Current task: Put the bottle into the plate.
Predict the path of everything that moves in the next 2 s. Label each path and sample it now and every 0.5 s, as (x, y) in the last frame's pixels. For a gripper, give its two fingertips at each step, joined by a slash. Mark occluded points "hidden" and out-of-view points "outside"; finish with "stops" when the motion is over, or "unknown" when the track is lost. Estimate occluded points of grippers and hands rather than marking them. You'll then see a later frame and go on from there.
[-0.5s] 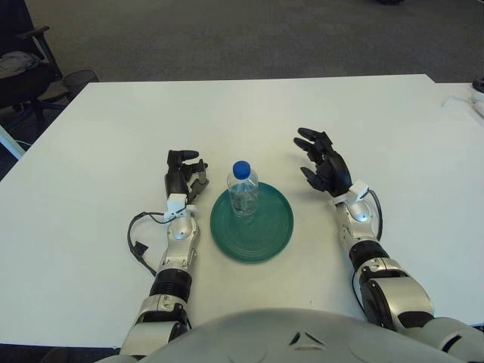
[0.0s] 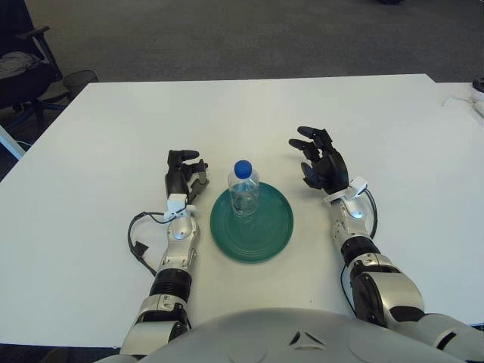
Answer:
right gripper: (302, 163)/(298, 129) (297, 162)/(295, 131) (292, 160)/(292, 132) (297, 160)/(299, 142) (302, 159)/(307, 152)

